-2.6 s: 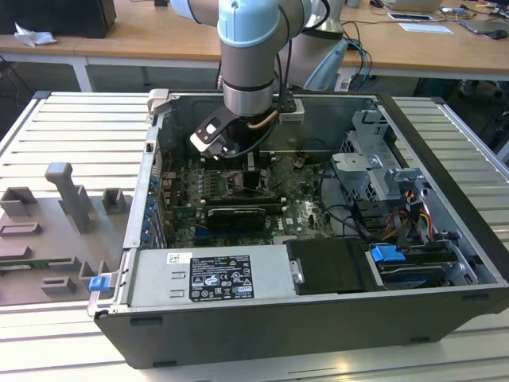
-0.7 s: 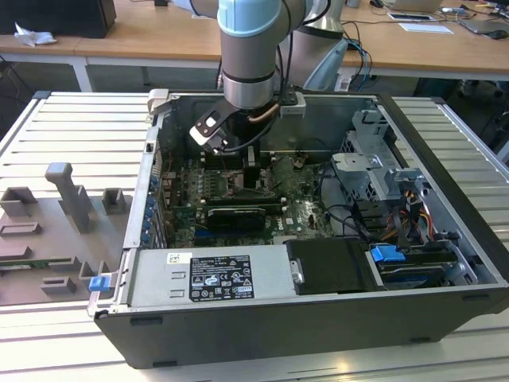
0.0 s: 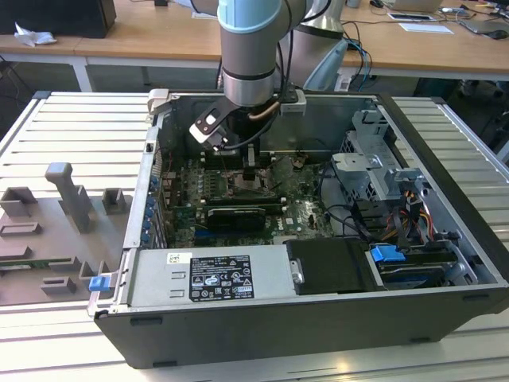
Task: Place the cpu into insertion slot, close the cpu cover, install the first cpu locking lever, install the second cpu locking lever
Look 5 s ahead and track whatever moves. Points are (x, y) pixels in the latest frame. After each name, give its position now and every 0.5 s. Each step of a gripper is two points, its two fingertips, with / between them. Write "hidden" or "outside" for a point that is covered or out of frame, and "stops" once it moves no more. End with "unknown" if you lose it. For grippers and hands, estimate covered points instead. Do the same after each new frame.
gripper: (249, 181)/(249, 179) (249, 178)/(249, 178) (250, 177)/(250, 176) (253, 176)/(253, 176) (254, 172)/(254, 172) (254, 169)/(254, 169) (255, 168)/(255, 168) (256, 163)/(256, 163) (261, 162)/(261, 161) (261, 159)/(261, 159) (277, 159)/(276, 159)

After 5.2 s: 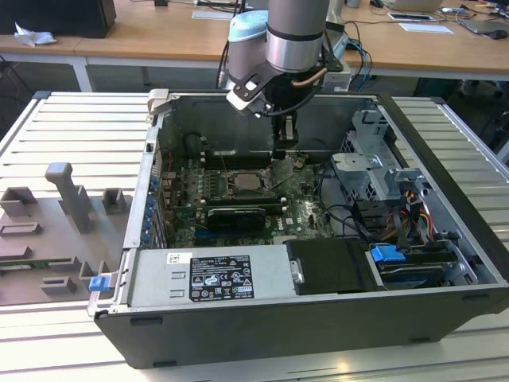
gripper: (279, 159)/(279, 159) (281, 159)/(281, 159) (284, 159)/(284, 159) (287, 159)/(287, 159) (291, 159)/(291, 159) (296, 160)/(296, 160) (301, 162)/(301, 161) (303, 162)/(303, 162) (308, 162)/(307, 162) (306, 165)/(306, 165) (298, 166)/(298, 166)

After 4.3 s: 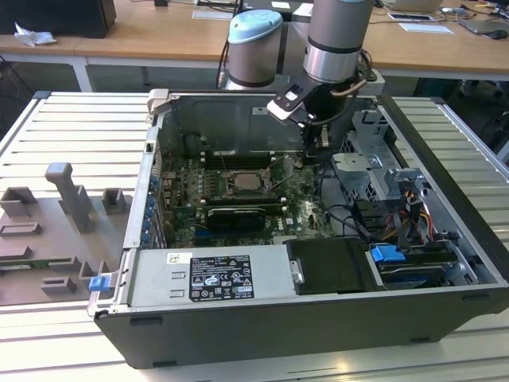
metal CPU socket cover: (279, 173) (278, 172) (276, 171) (274, 170) (273, 170) (272, 169) (271, 169) (270, 169) (269, 169) (268, 169) (260, 174)
gripper: (307, 164)/(307, 164) (301, 166)/(301, 166) (294, 166)/(294, 166) (292, 166)/(292, 166) (290, 166)/(290, 166) (287, 167)/(287, 166) (286, 167)/(286, 166) (285, 167)/(285, 166) (282, 167)/(282, 166) (280, 167)/(280, 166) (277, 167)/(277, 167)

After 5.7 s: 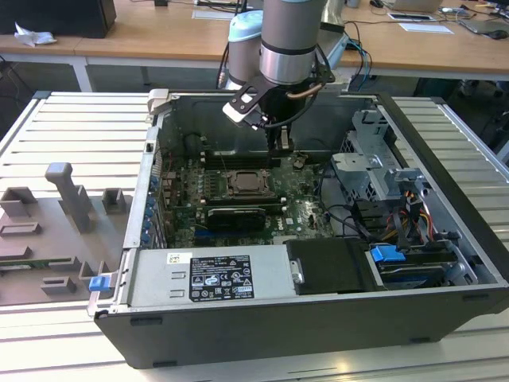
gripper: (274, 167)/(274, 167) (271, 167)/(271, 167) (268, 172)/(268, 172) (265, 173)/(265, 173) (259, 174)/(259, 173) (255, 174)/(255, 174) (253, 174)/(253, 174) (251, 174)/(251, 174) (249, 174)/(249, 174) stops

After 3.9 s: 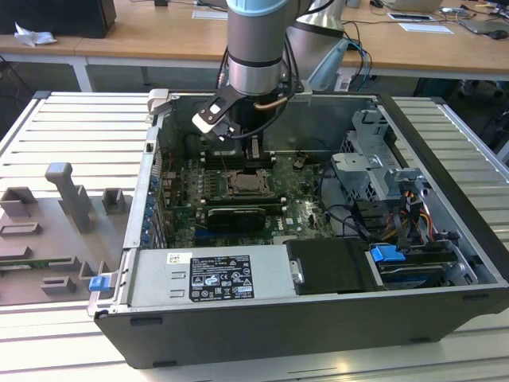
gripper: (249, 174)/(249, 174) (247, 174)/(247, 174) (247, 173)/(247, 173) (247, 170)/(247, 170) (247, 164)/(247, 163) stops

